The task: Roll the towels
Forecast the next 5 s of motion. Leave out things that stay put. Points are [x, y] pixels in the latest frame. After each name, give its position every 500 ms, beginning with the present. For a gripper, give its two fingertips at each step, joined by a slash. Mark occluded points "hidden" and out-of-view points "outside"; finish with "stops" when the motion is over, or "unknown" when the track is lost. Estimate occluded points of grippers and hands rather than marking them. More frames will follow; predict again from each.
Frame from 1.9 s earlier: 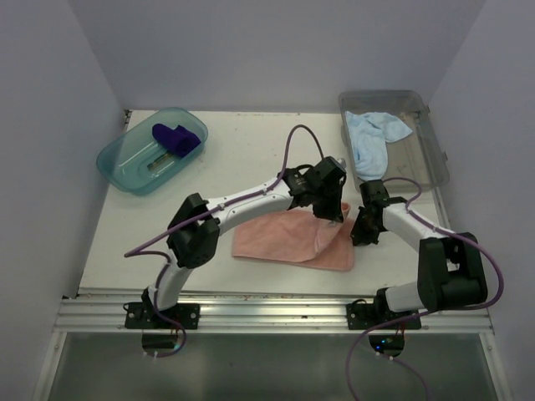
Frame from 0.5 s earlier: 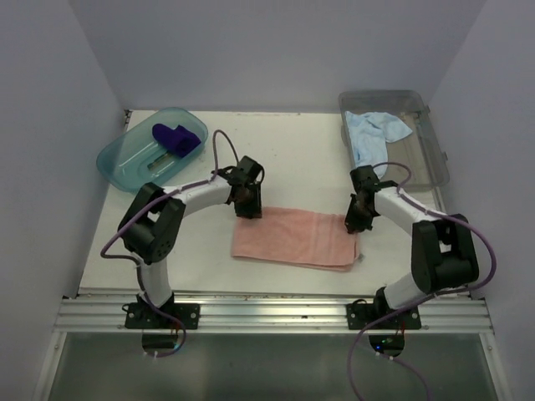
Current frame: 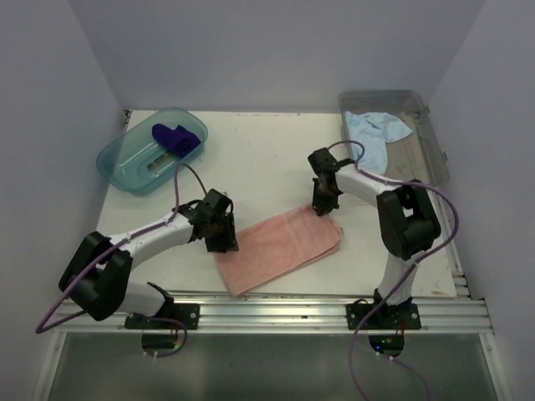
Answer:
pink towel: [278, 248] [276, 220] [274, 218] [271, 209] [270, 203] [269, 202] [269, 202] [269, 202] [269, 202] [272, 197] [272, 188]
robot's left gripper: [226, 250]/[237, 247] [242, 235]/[251, 234] [247, 226]/[251, 226] [247, 232]/[252, 232] [244, 213]/[253, 213] [233, 240]/[237, 240] [230, 247]/[235, 247] [227, 250]/[240, 250] [235, 249]/[240, 249] [241, 237]/[241, 237] [246, 210]/[246, 210]
robot's right gripper: [320, 214]/[321, 214] [290, 168]/[295, 168] [303, 197]/[308, 198] [288, 179]/[293, 180] [299, 179]/[310, 179] [294, 241]/[303, 240] [284, 250]/[288, 250] [285, 252]/[297, 251] [285, 255]/[292, 254] [290, 247]/[290, 247] [289, 220]/[289, 220]

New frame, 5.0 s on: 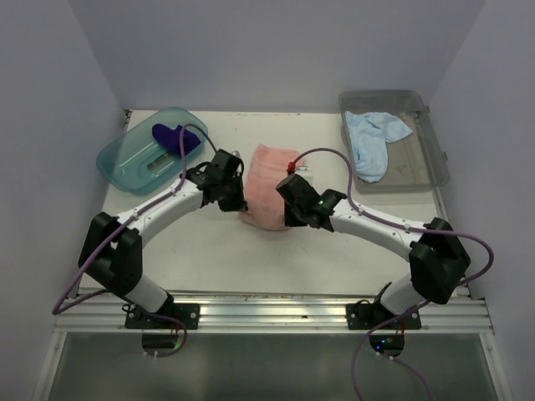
pink towel: [272, 188] [272, 185] [272, 185] [272, 184] [273, 184] [273, 184] [272, 187] [272, 206] [273, 223] stops
robot's left gripper: [245, 209]/[245, 209] [245, 200]/[245, 200] [234, 197]/[246, 194] [247, 205]/[251, 204] [250, 198]/[253, 198] [250, 199]/[253, 198] [249, 202]/[252, 201] [238, 229]/[242, 229] [237, 230]/[241, 229] [236, 228]/[241, 227] [229, 213]/[247, 210]
robot's right gripper: [289, 218]/[290, 218] [292, 206]/[292, 206] [291, 204]/[293, 204] [286, 194]/[292, 194] [281, 191]/[290, 191] [281, 189]/[286, 189] [281, 203]/[285, 202] [274, 244]/[279, 243] [262, 252]/[277, 242] [259, 265]/[269, 250] [267, 253]/[267, 252]

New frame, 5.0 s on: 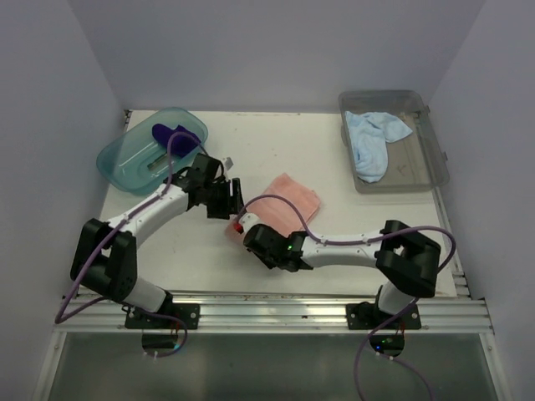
pink towel: [273, 220] [275, 221] [275, 222] [275, 223] [273, 224] [272, 225] [272, 228] [274, 230] stops
robot's left gripper: [230, 217]/[247, 215] [223, 227]/[242, 220] [227, 249]/[245, 237] [240, 236]/[241, 235] [238, 239]/[238, 238] [236, 240]/[236, 239] [229, 235]/[238, 227] [242, 231]/[247, 228] [254, 230]/[258, 228] [262, 228]/[264, 226] [262, 228]/[265, 226]
robot's right gripper: [266, 253]/[267, 253] [264, 255]/[265, 254] [263, 256]/[263, 256] [255, 261]/[269, 247] [243, 258]/[256, 240] [250, 251]/[250, 250] [256, 246]/[257, 245] [254, 250]/[254, 249] [257, 249]/[258, 249] [266, 233]/[279, 228] [258, 259]/[272, 242]

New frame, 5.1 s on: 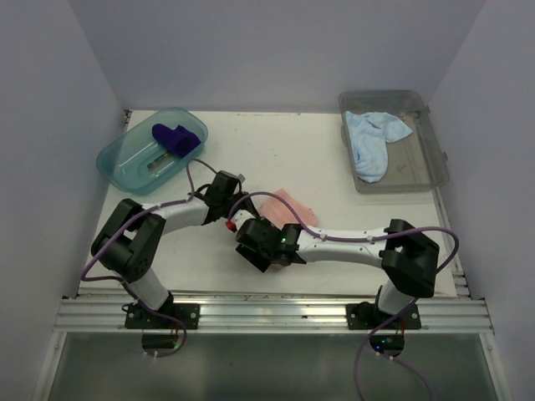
pink towel: [278, 229] [277, 227] [262, 230] [259, 234] stops
robot's left gripper: [263, 228]/[265, 226] [259, 228]/[269, 222] [241, 228]/[260, 215] [234, 224]/[250, 211] [219, 217]/[237, 203] [223, 242]/[239, 227] [235, 241]/[245, 232] [235, 242]/[245, 233] [235, 242]/[245, 233] [229, 244]/[249, 227] [231, 242]/[250, 226]
robot's right gripper: [261, 258]/[274, 241] [268, 250]/[271, 247] [258, 252]/[261, 250] [257, 255]/[260, 252] [256, 256]/[259, 254] [252, 253]/[254, 253] [255, 253]/[266, 253] [250, 254]/[268, 238] [253, 262]/[266, 245] [264, 250]/[266, 248] [258, 251]/[260, 250]

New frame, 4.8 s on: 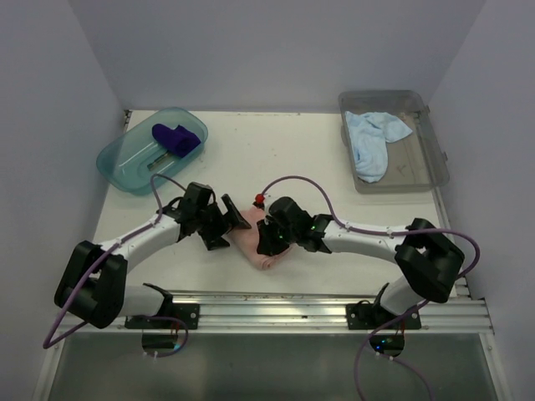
pink towel: [260, 236] [259, 236] [259, 237] [259, 237] [255, 234] [254, 231] [253, 233] [252, 234] [250, 233] stops
robot's left gripper: [230, 243]/[250, 227] [233, 241]/[252, 225] [241, 244]/[254, 234] [241, 244]/[254, 234] [237, 245]/[257, 230] [238, 241]/[257, 226] [241, 243]/[256, 232] [242, 244]/[257, 232] [242, 245]/[258, 231] [238, 244]/[257, 228] [233, 242]/[253, 228]
robot's right gripper: [259, 251]/[261, 249] [257, 250]/[259, 250] [258, 251]/[275, 247] [243, 266]/[261, 244] [260, 250]/[264, 246] [257, 244]/[261, 242] [255, 248]/[268, 245] [241, 254]/[260, 234] [251, 252]/[257, 244] [254, 243]/[258, 240] [251, 242]/[254, 241]

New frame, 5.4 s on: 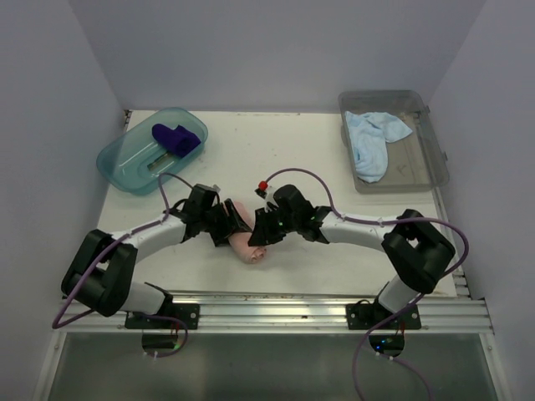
pink towel: [246, 232] [233, 200] [209, 162] [158, 138] [160, 150] [163, 150] [165, 150] [160, 151] stops
robot's left gripper: [237, 240]/[250, 230] [241, 233]/[248, 228] [207, 158]/[214, 154] [156, 146]/[161, 140] [160, 156]/[164, 150] [163, 157]/[167, 152] [163, 162]/[170, 149] [155, 165]/[168, 148] [147, 165]/[162, 147] [139, 157]/[156, 140] [128, 137]/[152, 121]
robot's right gripper: [250, 243]/[253, 242] [254, 240]/[272, 233] [296, 203]/[320, 199] [291, 205]/[316, 202] [286, 208]/[310, 206] [283, 208]/[306, 207] [280, 210]/[303, 209] [279, 210]/[302, 209] [279, 210]/[302, 209] [279, 210]/[302, 209] [289, 202]/[317, 202]

